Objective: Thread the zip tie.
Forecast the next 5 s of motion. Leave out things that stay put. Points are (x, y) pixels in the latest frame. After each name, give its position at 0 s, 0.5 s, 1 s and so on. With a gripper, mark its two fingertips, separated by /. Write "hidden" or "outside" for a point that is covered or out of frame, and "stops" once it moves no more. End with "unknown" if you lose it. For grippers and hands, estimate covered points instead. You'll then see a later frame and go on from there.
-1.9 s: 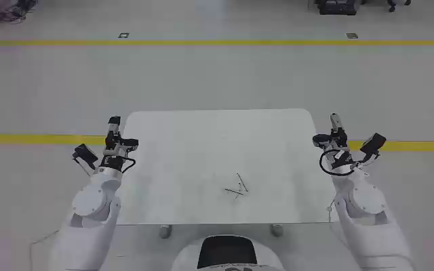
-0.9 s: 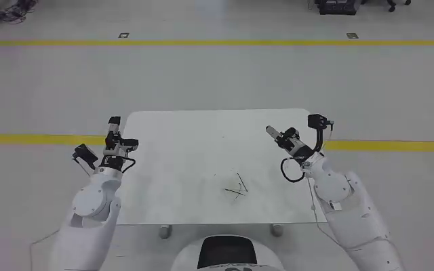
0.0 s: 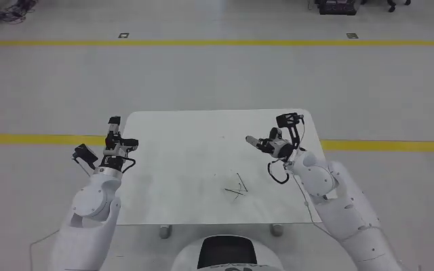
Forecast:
robot's right gripper: (246, 139)/(273, 133) (231, 148)/(259, 136) (227, 157)/(254, 139) (225, 162)/(252, 142) (225, 175)/(247, 151) (228, 177)/(250, 153) (231, 185)/(252, 159) (232, 190)/(249, 163) (232, 194)/(248, 166) (228, 199)/(242, 170) (227, 202)/(241, 173)

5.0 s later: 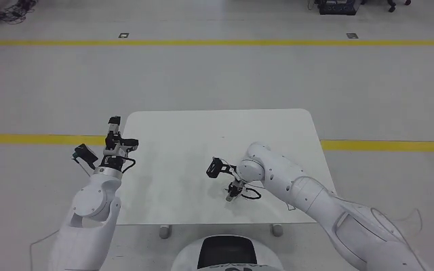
robot's right gripper: (227, 202)/(241, 173) (227, 203)/(240, 175) (227, 203)/(241, 174) (230, 198)/(238, 181) (231, 195)/(236, 184) (232, 194)/(236, 188) (233, 194)/(237, 186) (234, 191)/(237, 186) stops

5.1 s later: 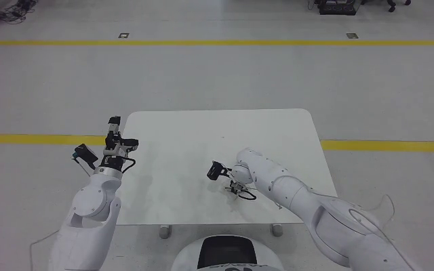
black zip tie: (233, 190) (233, 189) (231, 188) (235, 187) (239, 185) (238, 186) (238, 186) (236, 184) (231, 178) (227, 172) (226, 170)
robot's right gripper: (234, 191)/(237, 186) (236, 190)/(236, 189) (232, 187)/(233, 187) (236, 186)/(236, 185) (241, 185)/(241, 185) (240, 188)/(241, 187) (240, 188)/(241, 187) (237, 181)/(238, 181) (230, 171)/(231, 170) (227, 171)/(227, 171) (226, 170)/(226, 170)

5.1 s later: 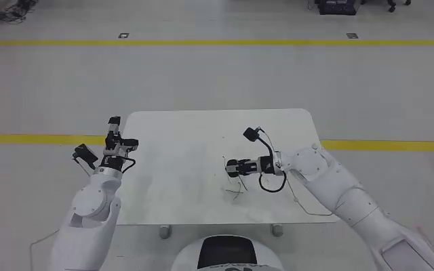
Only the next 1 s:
robot's left gripper: (132, 142)/(116, 118) (132, 142)/(116, 118) (159, 149)/(165, 131)

